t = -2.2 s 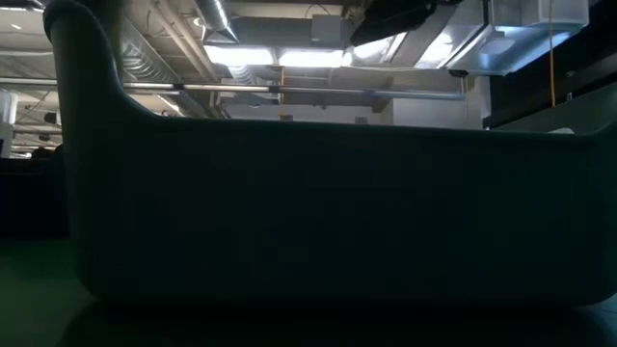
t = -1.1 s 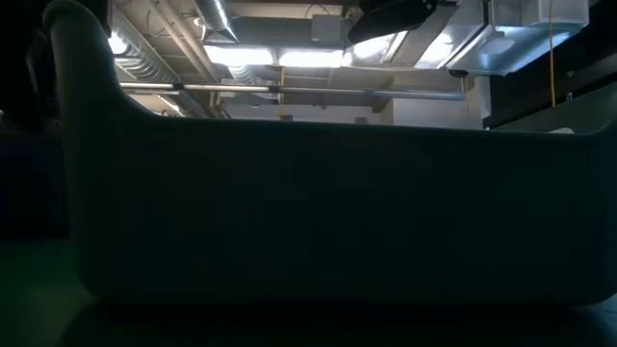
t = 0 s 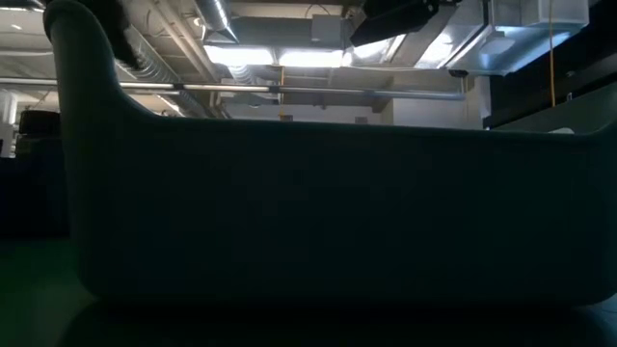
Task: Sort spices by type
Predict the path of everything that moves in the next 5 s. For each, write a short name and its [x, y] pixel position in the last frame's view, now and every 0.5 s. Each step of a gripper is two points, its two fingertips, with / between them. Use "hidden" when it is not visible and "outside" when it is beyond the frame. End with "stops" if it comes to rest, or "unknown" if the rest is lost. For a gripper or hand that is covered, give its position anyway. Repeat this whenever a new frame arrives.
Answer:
slim jar of brown spice: hidden hidden hidden hidden hidden hidden hidden hidden hidden [170, 32] [164, 77]
robot's left gripper: [137, 70]/[125, 50] outside outside outside outside outside outside outside outside [154, 17]/outside [157, 75]/[171, 78]
robot's right gripper: outside/[352, 29] [380, 21]/[363, 44] [384, 32]/[367, 49] [389, 46]/[375, 58] [381, 47]/[373, 56] [376, 46]/[371, 53] [376, 46]/[371, 53] [384, 49]/[374, 61] [417, 93]/[404, 80] [452, 128]/[440, 110] [463, 145]/[450, 121]

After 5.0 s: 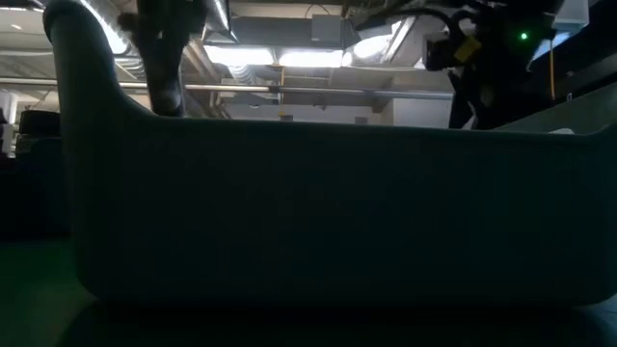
slim jar of brown spice: [164, 77] [167, 123] hidden hidden hidden hidden hidden hidden hidden hidden hidden
robot's left gripper: [157, 75]/[171, 78] [159, 134]/[176, 136] [164, 161]/[179, 164] [167, 164]/[183, 169] [173, 126]/[189, 128] [183, 103]/[198, 98] [185, 108]/[198, 104] [187, 107]/[199, 102] [190, 105]/[200, 99] stops
robot's right gripper: [463, 145]/[450, 121] [458, 165]/[449, 136] [449, 181]/[440, 156] [445, 179]/[435, 154] [437, 138]/[432, 120] [447, 101]/[465, 92] [469, 145]/[494, 136] [475, 160]/[499, 148] [483, 165]/[503, 153] [485, 166]/[504, 154] [484, 170]/[504, 158]

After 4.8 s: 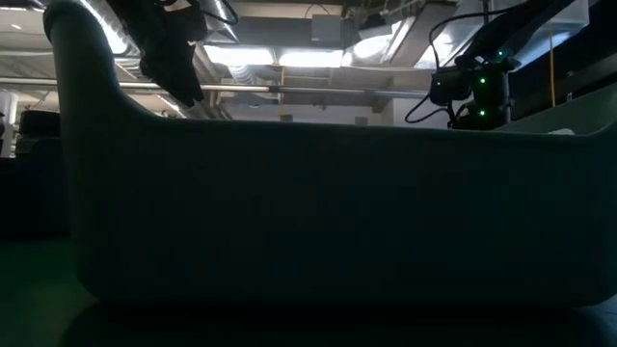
robot's left gripper: [192, 103]/[200, 98] [192, 104]/[199, 98] [192, 104]/[199, 98] [192, 104]/[199, 99] [192, 104]/[199, 99] [192, 104]/[200, 98] [192, 104]/[201, 98] [196, 102]/[205, 95] [195, 102]/[204, 96] [199, 100]/[209, 92] [200, 99]/[211, 91]
robot's right gripper: [484, 168]/[504, 157] [485, 177]/[504, 165] [470, 176]/[487, 165] [450, 155]/[465, 148] [454, 165]/[471, 160] [461, 172]/[478, 166] [452, 172]/[470, 169] [441, 169]/[459, 168] [415, 161]/[429, 162] [414, 176]/[439, 178] [405, 199]/[432, 199]

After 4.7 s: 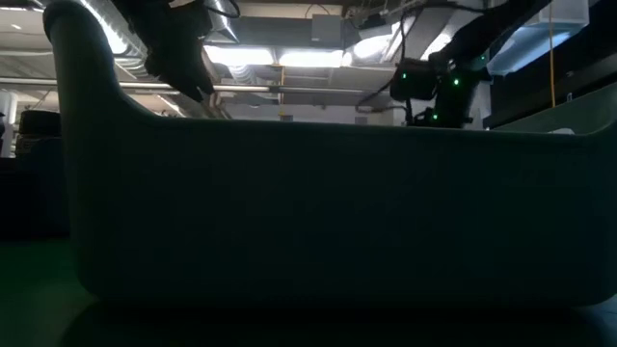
labelled spice jar with tan lid: hidden hidden hidden hidden hidden [325, 150] [325, 147] [320, 135] [310, 115] [300, 94] [295, 89]
robot's left gripper: [201, 98]/[211, 91] [200, 99]/[211, 92] [201, 100]/[212, 91] [214, 88]/[223, 77] [235, 86]/[244, 70] [260, 112]/[271, 100] [275, 84]/[290, 65] [283, 75]/[295, 49] stops
robot's right gripper: [407, 181]/[434, 184] [409, 206]/[434, 204] [409, 206]/[425, 201] [369, 180]/[381, 182] [347, 165]/[359, 169] [326, 138]/[334, 144] [324, 134]/[332, 140] [322, 128]/[327, 135] [301, 93]/[305, 102] [294, 77]/[298, 88] [288, 79]/[295, 89]

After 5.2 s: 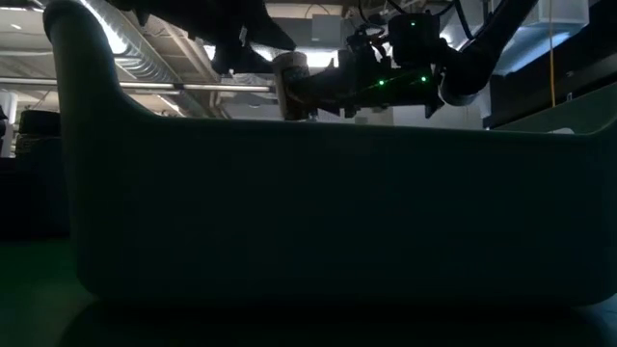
labelled spice jar with tan lid: [294, 88] [292, 81] [282, 73] [266, 68] [204, 65] [157, 94] hidden hidden hidden hidden hidden
robot's left gripper: [277, 67]/[291, 46] [278, 65]/[292, 45] [283, 62]/[294, 40] [274, 51]/[280, 35] [193, 51]/[213, 53] [166, 100]/[189, 106] [156, 144]/[179, 151] [154, 146]/[178, 152] [153, 152]/[178, 157] [152, 153]/[179, 160] [180, 125]/[203, 123]
robot's right gripper: [288, 75]/[295, 85] [286, 63]/[291, 75] [279, 49]/[284, 62] [281, 42]/[285, 60] [287, 69]/[297, 85] [292, 94]/[302, 111] [295, 100]/[303, 119] [296, 102]/[304, 121] [292, 91]/[298, 113] [292, 90]/[297, 112] [298, 56]/[302, 79]

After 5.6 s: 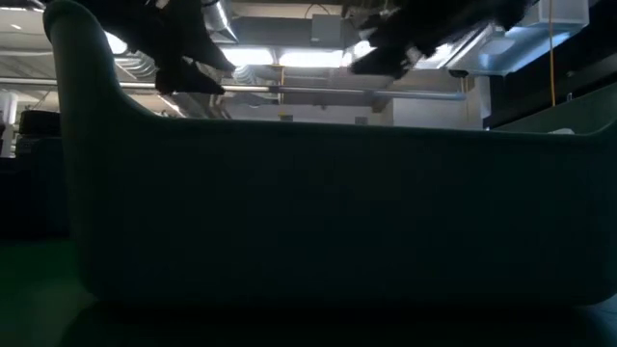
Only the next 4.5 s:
wide clear jar of reddish-brown spice: hidden hidden hidden hidden hidden hidden hidden hidden [496, 2] [445, 58]
robot's left gripper: [223, 89]/[232, 69] [255, 52]/[247, 7] [273, 36]/outside [274, 51]/outside [275, 50]/outside [276, 41]/outside [276, 41]/outside [270, 38]/outside [247, 31]/outside [212, 32]/outside
robot's right gripper: [358, 28]/[345, 56] outside outside outside outside outside outside outside outside [486, 17]/[430, 71]

